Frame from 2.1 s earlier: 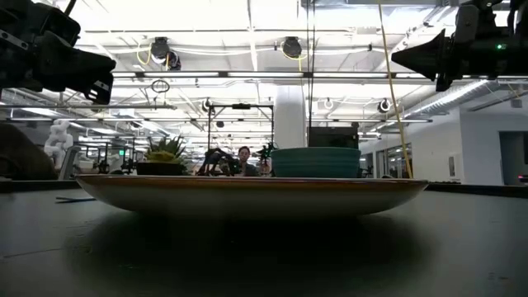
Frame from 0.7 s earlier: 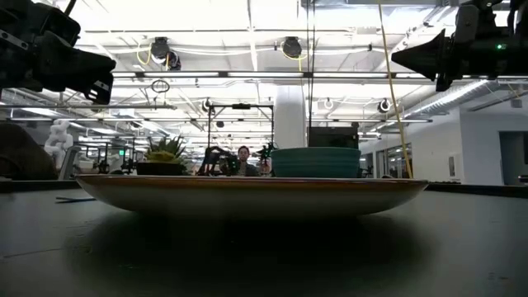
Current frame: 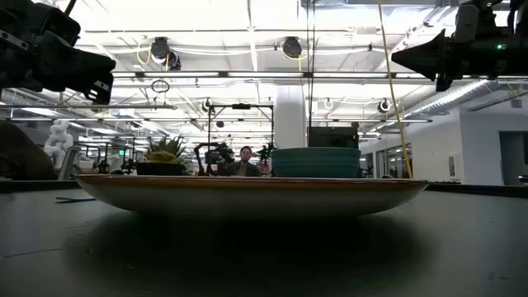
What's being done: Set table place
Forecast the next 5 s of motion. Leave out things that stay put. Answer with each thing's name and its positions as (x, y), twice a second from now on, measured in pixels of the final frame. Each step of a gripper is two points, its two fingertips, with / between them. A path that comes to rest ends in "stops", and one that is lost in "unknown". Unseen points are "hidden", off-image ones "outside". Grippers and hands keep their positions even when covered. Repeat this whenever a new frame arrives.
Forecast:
left gripper: (115, 63)/(110, 60) (115, 63)/(110, 60) (115, 63)/(110, 60) (115, 63)/(110, 60) (116, 58)/(111, 56) (124, 46)/(119, 42) (129, 26)/(125, 22) (134, 25)/(131, 22) (141, 43)/(139, 40) (143, 53)/(142, 50) (144, 60)/(143, 58)
right gripper: (392, 55)/(392, 58) (392, 55)/(392, 58) (392, 55)/(392, 58) (392, 55)/(392, 58) (392, 55)/(392, 58) (392, 55)/(392, 58) (392, 55)/(392, 57) (380, 61)/(380, 63) (361, 71)/(361, 74) (351, 85)/(351, 88) (342, 92)/(343, 95)

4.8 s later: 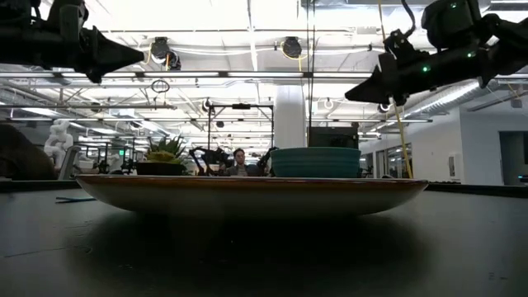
teal ribbed bowl: (315, 169) (315, 169) (315, 169) (315, 169) (315, 169) (315, 169) (315, 169) (316, 169) (320, 169) (320, 163) (325, 123)
left gripper: (144, 58)/(143, 55) (144, 63)/(143, 61) (144, 64)/(143, 62) (144, 65)/(143, 63) (144, 67)/(143, 65) (144, 69)/(143, 66) stops
right gripper: (346, 94)/(346, 97) (336, 96)/(339, 99) (327, 120)/(332, 125) (325, 143)/(335, 147) (326, 143)/(337, 149) (325, 144)/(338, 153) (328, 164)/(339, 168) (328, 167)/(337, 171) (331, 168)/(336, 170) (332, 159)/(335, 161) (337, 121)/(339, 123)

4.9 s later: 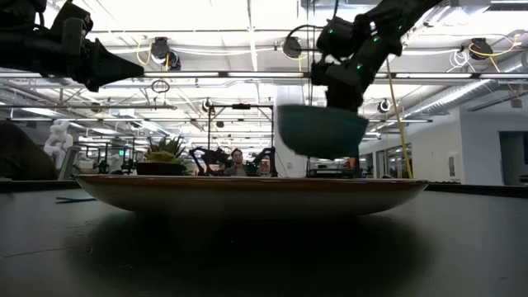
teal ribbed bowl: (322, 131) (336, 92) (337, 40) (361, 43) (385, 45) (404, 47) (408, 60) (403, 70) (388, 60) (362, 49) (339, 43)
right gripper: (336, 129)/(338, 130) (340, 89)/(342, 92) (337, 43)/(338, 45) (356, 45)/(357, 48) (375, 48)/(375, 51) (391, 49)/(391, 52) (396, 59)/(396, 63) (394, 67)/(394, 70) (382, 58)/(382, 62) (360, 48)/(361, 52) (340, 42)/(341, 46)

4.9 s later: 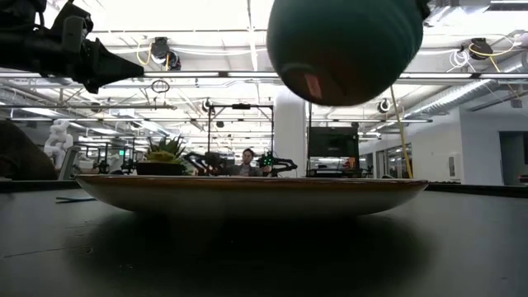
teal ribbed bowl: (344, 35) (321, 77) (319, 92) (298, 119) (283, 141) (288, 141) (282, 146) (277, 144) stops
right gripper: (344, 35)/(345, 38) (323, 73)/(324, 76) (323, 87)/(323, 90) (301, 114)/(302, 117) (285, 136)/(287, 138) (291, 133)/(293, 136) (289, 130)/(291, 134) (286, 130)/(289, 134) (285, 134)/(290, 139) (279, 118)/(285, 126) (275, 71)/(280, 77)

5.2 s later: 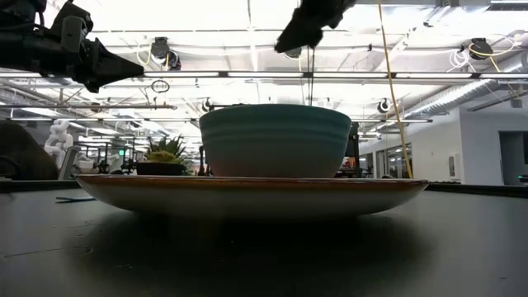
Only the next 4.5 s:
left gripper: (144, 71)/(143, 68) (144, 72)/(143, 69) (144, 73)/(143, 70) (144, 74)/(143, 72) (144, 73)/(143, 72) (144, 69)/(143, 68) (144, 65)/(143, 64) (141, 73)/(140, 73) (136, 90)/(135, 91) (132, 106)/(130, 109)
right gripper: (276, 47)/(280, 50) (310, 51)/(312, 54) (341, 54)/(341, 56) (359, 58)/(359, 60) (377, 71)/(377, 73) (380, 75)/(380, 77) (383, 78)/(383, 81) stops

